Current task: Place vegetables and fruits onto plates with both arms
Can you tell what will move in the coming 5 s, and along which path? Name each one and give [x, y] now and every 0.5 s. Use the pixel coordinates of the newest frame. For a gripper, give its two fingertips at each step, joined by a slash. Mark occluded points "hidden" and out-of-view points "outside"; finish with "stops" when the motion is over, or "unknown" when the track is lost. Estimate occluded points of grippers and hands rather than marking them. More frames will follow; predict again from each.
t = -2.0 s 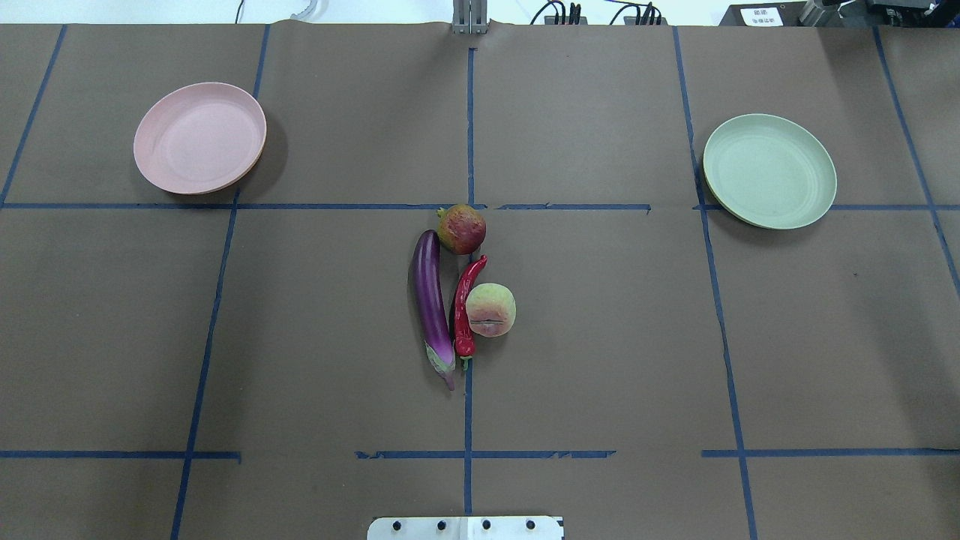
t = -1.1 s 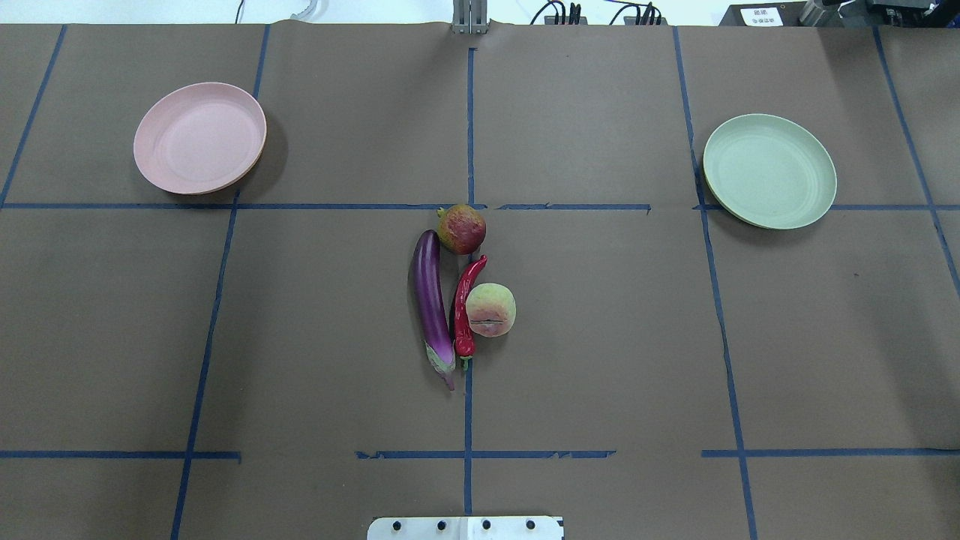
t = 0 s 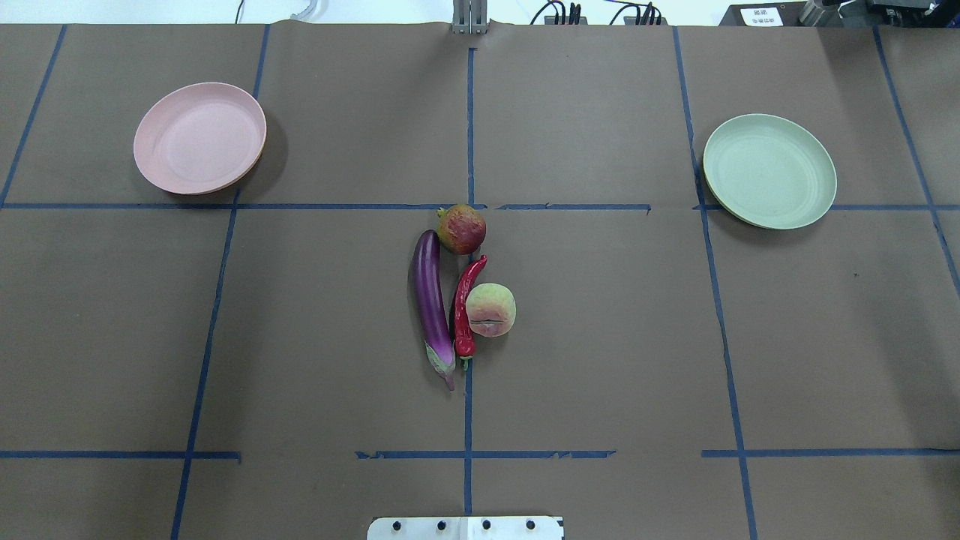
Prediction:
pale peach: [490, 309] [490, 309] [490, 309] [490, 309] [490, 309] [490, 309] [490, 309] [493, 309] [518, 304] [675, 230] [753, 171]
robot's left gripper: outside outside outside outside outside outside outside outside outside outside [92, 233]/[137, 249]
robot's right gripper: outside outside [924, 271]/outside [683, 252]/[736, 259] [506, 275]/[566, 289] [467, 279]/[525, 294] [460, 289]/[516, 302] [468, 305]/[516, 316] [528, 293]/[575, 300] [658, 221]/[707, 217] [760, 149]/[806, 142]

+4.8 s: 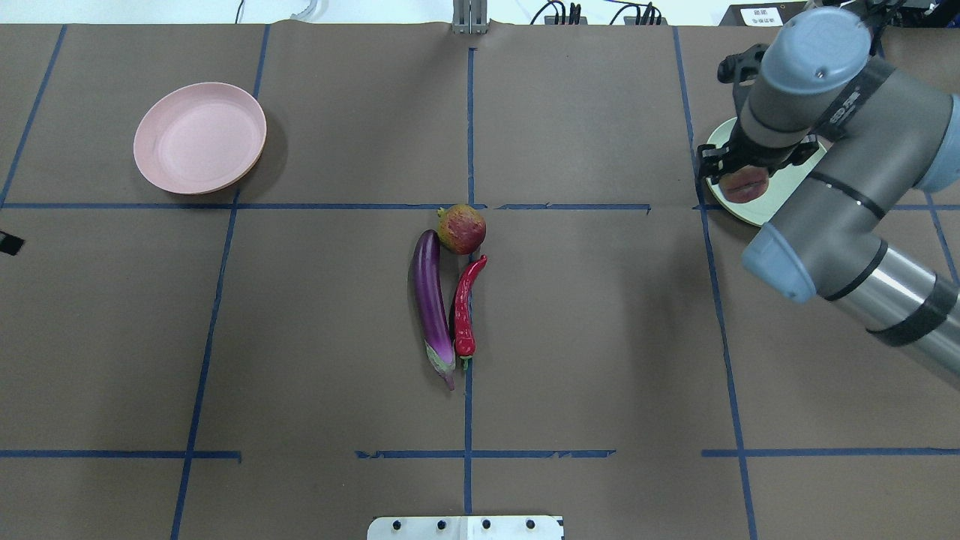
pale peach: [742, 179] [771, 156] [799, 133] [791, 134] [785, 135] [785, 135] hidden [785, 135] stops
purple eggplant: [434, 306] [434, 306] [434, 306] [434, 306] [432, 305] [429, 291] [337, 182] [247, 120] [205, 112] [180, 118] [178, 118]
robot's left gripper: [7, 225]/[51, 246] [265, 275]/[320, 281] [368, 303]/[424, 296] [394, 306]/[445, 298] [408, 310]/[446, 304] [417, 290]/[438, 286] [327, 179]/[347, 172] [197, 112]/[217, 108] [159, 105]/[179, 103] [143, 103]/[194, 101] [160, 111]/[216, 105]
robot's right gripper: [731, 168]/[779, 161] [783, 137]/[827, 130] [772, 126]/[827, 118] [762, 122]/[817, 115] [760, 120]/[815, 113] [723, 121]/[777, 123] [614, 167]/[666, 186] [520, 199]/[566, 236] [480, 210]/[522, 250] [454, 199]/[491, 241] [444, 195]/[479, 235]

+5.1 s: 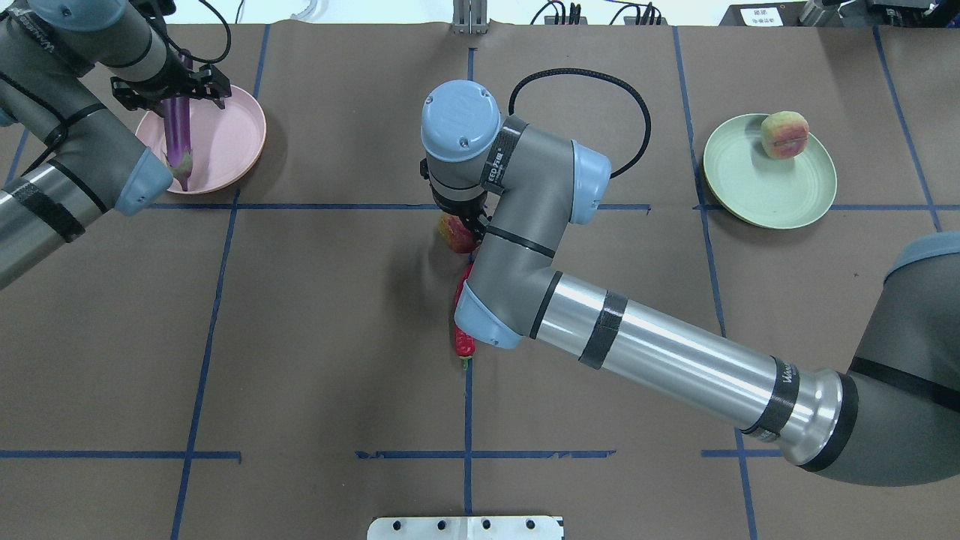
red-green pomegranate: [462, 229] [463, 228] [497, 213] [611, 166] [712, 136] [761, 147] [785, 172] [792, 183] [799, 189] stops
red chili pepper: [465, 307] [465, 307] [465, 307] [465, 307] [465, 307] [465, 307] [464, 307] [462, 305] [328, 194] [231, 135] [211, 129]
robot's left gripper: [166, 113]/[221, 106] [219, 136]/[271, 120] [282, 186]/[335, 169] [363, 256]/[417, 248] [424, 275]/[480, 274] [437, 289]/[488, 293] [442, 298]/[477, 301] [450, 286]/[461, 287] [325, 189]/[336, 187] [196, 119]/[208, 117] [183, 108]/[221, 103]
robot's right gripper: [444, 198]/[479, 238] [447, 214]/[481, 250] [474, 182]/[506, 215] [583, 137]/[620, 162] [696, 128]/[740, 142] [741, 143]/[788, 155] [749, 154]/[801, 167] [739, 148]/[795, 163] [751, 160]/[810, 176] [756, 164]/[816, 181] [760, 167]/[820, 184]

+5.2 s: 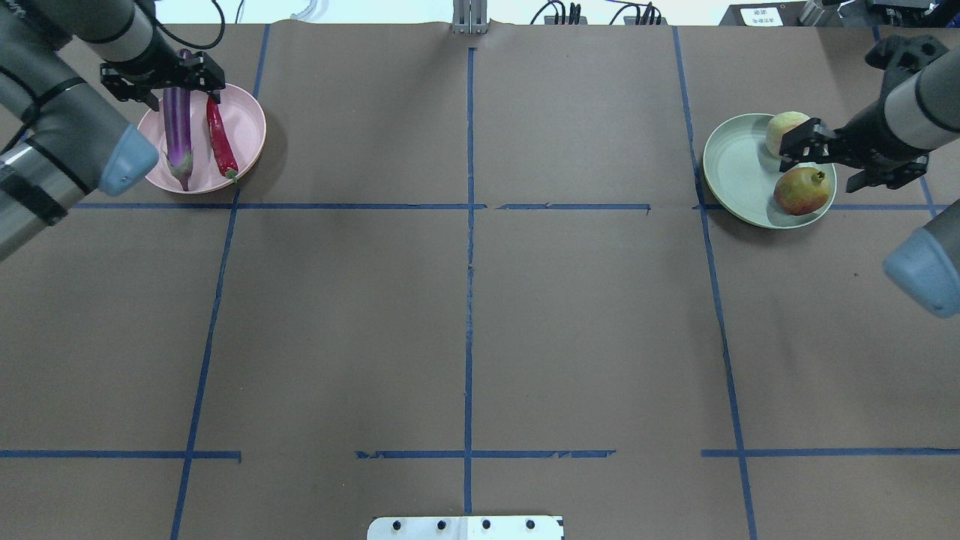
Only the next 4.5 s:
robot's left gripper: [163, 109]/[217, 103] [29, 129]/[89, 141] outside outside outside outside outside outside outside outside
robot's right gripper: [782, 168]/[843, 186] [926, 175]/outside outside outside outside outside outside outside outside outside

